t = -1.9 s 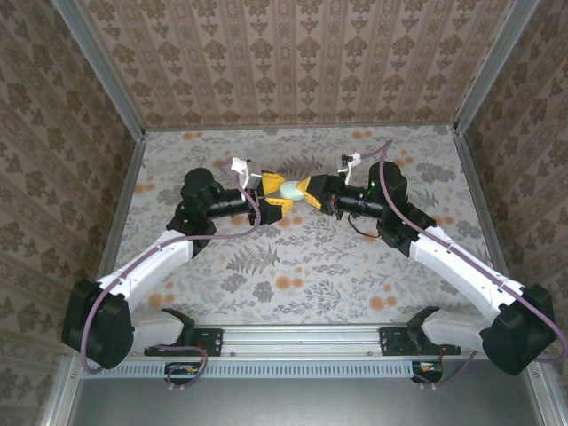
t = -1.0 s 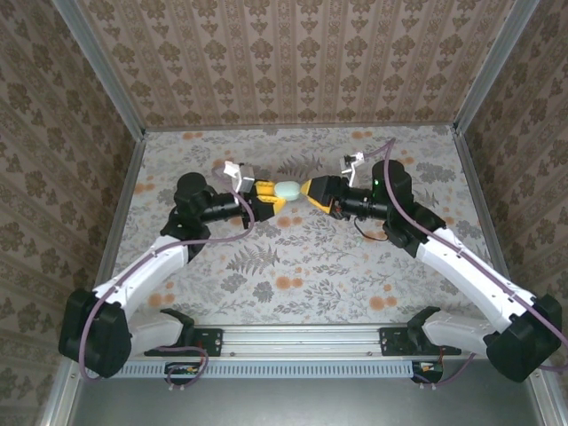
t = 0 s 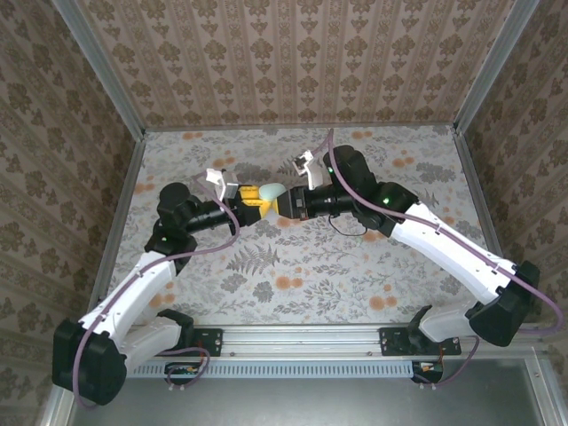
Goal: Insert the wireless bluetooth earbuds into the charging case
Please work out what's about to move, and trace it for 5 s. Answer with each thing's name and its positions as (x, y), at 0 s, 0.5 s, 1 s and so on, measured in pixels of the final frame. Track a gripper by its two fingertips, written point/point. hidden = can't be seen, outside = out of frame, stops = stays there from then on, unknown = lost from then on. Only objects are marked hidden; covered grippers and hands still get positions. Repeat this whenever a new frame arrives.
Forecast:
mint green charging case: hidden hidden hidden (332, 207) (332, 207) (332, 207) (332, 208) (330, 213) (320, 210) hidden hidden
robot's left gripper: (267, 196)/(269, 203) (264, 198)/(267, 205) (263, 201)/(266, 207) (265, 209)/(268, 215) (263, 207)/(267, 215) (261, 208)/(267, 218) (261, 211)/(268, 222) (260, 216)/(268, 227) (257, 219)/(266, 232) (267, 216)/(275, 232) (253, 223)/(263, 239)
robot's right gripper: (274, 206)/(279, 205) (273, 206)/(278, 205) (273, 204)/(277, 205) (273, 191)/(278, 192) (287, 200)/(295, 201) (325, 195)/(343, 194) (320, 198)/(339, 196) (322, 211)/(332, 209) (311, 210)/(320, 208) (298, 211)/(306, 206) (310, 263)/(315, 255)

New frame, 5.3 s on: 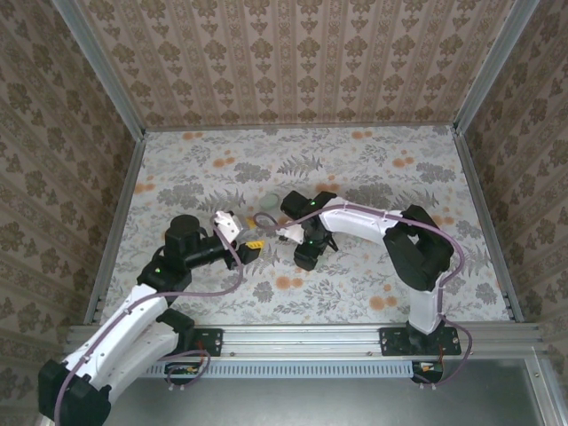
mint green charging case: hidden hidden (318, 260) (316, 263) (314, 262) (313, 260) (311, 259) (310, 255) (312, 248) (314, 241) (311, 233)
robot's left gripper: (255, 226)/(264, 242) (280, 228)/(283, 248) (323, 244)/(315, 262) (323, 258)/(312, 273) (320, 257)/(309, 271) (317, 249)/(306, 266) (315, 253)/(309, 273) (310, 255)/(309, 269) (312, 243)/(312, 255) (316, 236)/(315, 248) (314, 233)/(313, 245)
robot's right gripper: (306, 264)/(315, 249) (330, 243)/(348, 233) (352, 259)/(374, 260) (357, 257)/(380, 260) (356, 256)/(379, 260) (354, 255)/(376, 259) (351, 254)/(373, 259) (348, 252)/(369, 259) (336, 245)/(352, 256) (315, 232)/(329, 241) (308, 233)/(315, 238)

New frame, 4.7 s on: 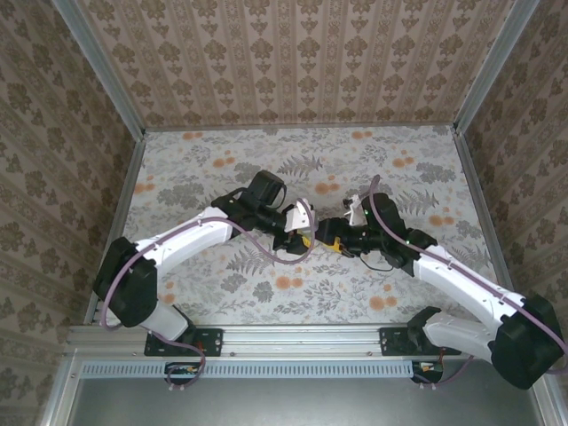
mint green charging case: (315, 238) (308, 229) (300, 217) (288, 196) (284, 192) (284, 191) (284, 191) (283, 192) (278, 196) (279, 202) (278, 202)
robot's left gripper: (315, 235)/(314, 247) (312, 229)/(312, 243) (283, 200)/(290, 226) (284, 188)/(290, 209) (287, 191)/(290, 203) (284, 188)/(287, 201) (284, 188)/(287, 203) (283, 190)/(285, 201) (277, 197)/(279, 207) (277, 202)/(278, 212) (277, 202)/(278, 212)
robot's right gripper: (311, 235)/(323, 242) (307, 231)/(310, 234) (304, 209)/(306, 213) (292, 193)/(294, 197) (290, 188)/(291, 192) (290, 187)/(290, 192) (290, 188)/(290, 193) (288, 189)/(292, 202) (289, 203)/(301, 201) (292, 213)/(305, 202) (285, 213)/(298, 202)

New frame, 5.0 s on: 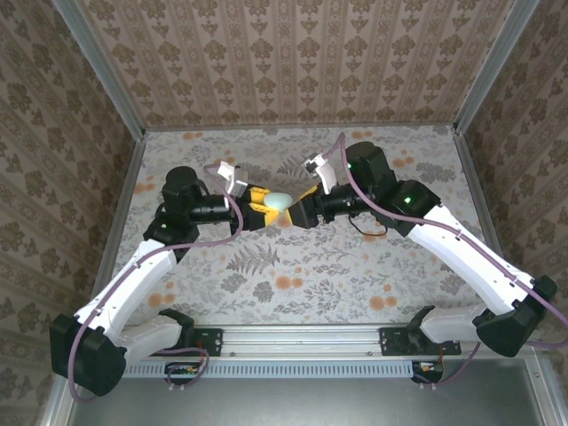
mint green charging case: (278, 202) (276, 200) (279, 196) (274, 196) (269, 196) (267, 194) (267, 200) (255, 199) (224, 208) (215, 212) (212, 216)
robot's left gripper: (277, 202)/(278, 212) (276, 200)/(277, 210) (277, 203)/(278, 213) (270, 198)/(272, 206) (268, 197)/(270, 205) (266, 197)/(268, 205) (266, 201)/(268, 209) (257, 200)/(260, 207) (220, 209)/(227, 215) (210, 214)/(219, 220) (206, 219)/(216, 225)
robot's right gripper: (285, 213)/(298, 202) (286, 201)/(299, 195) (290, 189)/(303, 188) (294, 186)/(307, 188) (278, 207)/(292, 202) (276, 191)/(291, 189) (280, 188)/(295, 190) (284, 204)/(300, 204) (253, 237)/(264, 238) (238, 236)/(249, 237) (233, 239)/(243, 238)

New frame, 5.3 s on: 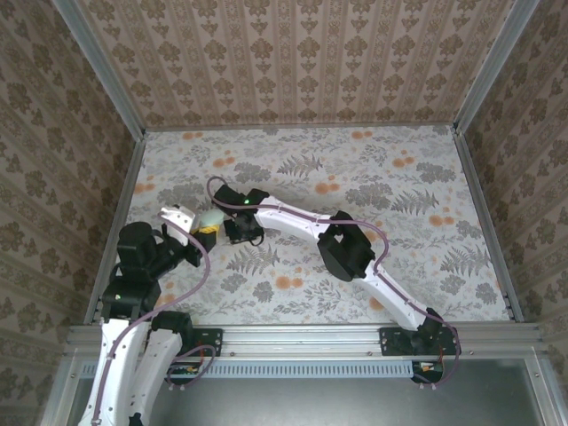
mint green charging case: (211, 218) (217, 221) (223, 220) (224, 220) (224, 221) (225, 221) (225, 220) (226, 221) (230, 222) (236, 223) (239, 224)
robot's left gripper: (206, 220)/(215, 226) (212, 223)/(220, 229) (219, 221)/(227, 227) (219, 221)/(227, 227) (220, 222)/(228, 228) (220, 222)/(228, 228) (220, 222)/(228, 228) (221, 221)/(229, 227) (223, 223)/(230, 229) (234, 225)/(241, 231) (236, 225)/(242, 232)
robot's right gripper: (238, 239)/(244, 237) (272, 258)/(277, 256) (293, 266)/(302, 257) (285, 259)/(292, 257) (282, 267)/(286, 266) (289, 266)/(293, 265) (305, 254)/(309, 254) (309, 244)/(315, 244) (308, 245)/(315, 245) (308, 242)/(317, 238) (306, 247)/(315, 242)

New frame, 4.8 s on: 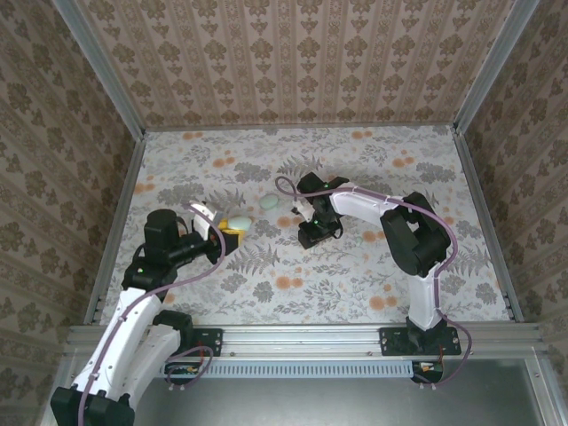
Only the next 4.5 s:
mint green charging case: (239, 224) (240, 225) (240, 225) (255, 219) (266, 216) (270, 215) stops
robot's left gripper: (235, 225)/(242, 232) (236, 226)/(242, 232) (237, 226)/(243, 232) (250, 220)/(255, 227) (264, 216)/(269, 223) (266, 214)/(271, 222) (268, 214)/(273, 222) (272, 218)/(276, 227) stops
robot's right gripper: (307, 246)/(315, 241) (308, 249)/(315, 245) (318, 246)/(321, 244) (298, 222)/(301, 222) (279, 226)/(282, 225) (275, 221)/(277, 220) (280, 217)/(282, 217) (280, 209)/(282, 209) (274, 215)/(276, 215) (275, 217)/(278, 216)

